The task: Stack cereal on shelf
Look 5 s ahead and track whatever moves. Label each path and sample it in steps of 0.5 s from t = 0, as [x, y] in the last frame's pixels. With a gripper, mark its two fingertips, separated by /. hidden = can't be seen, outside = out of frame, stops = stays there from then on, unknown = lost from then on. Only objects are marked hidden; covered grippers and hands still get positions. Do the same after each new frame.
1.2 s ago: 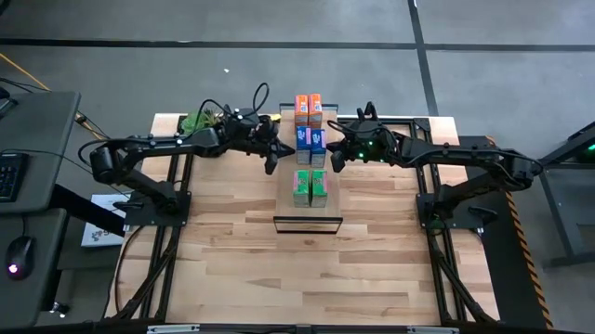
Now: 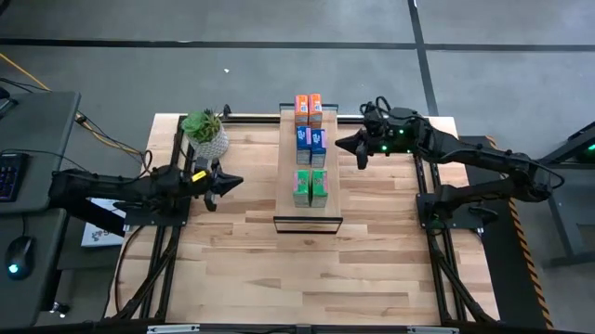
robot's left gripper: [244, 180]/[244, 180] [240, 182]/[240, 182] [240, 182]/[240, 182] [240, 183]/[240, 183] [241, 191]/[241, 191] [236, 188]/[236, 188] [235, 186]/[235, 186] [236, 193]/[236, 193] stops
robot's right gripper: [335, 143]/[335, 143] [354, 159]/[354, 159] [375, 182]/[375, 182] [371, 186]/[371, 186] [367, 189]/[367, 189] [366, 194]/[366, 194] [376, 182]/[376, 182] [373, 186]/[373, 186] stops

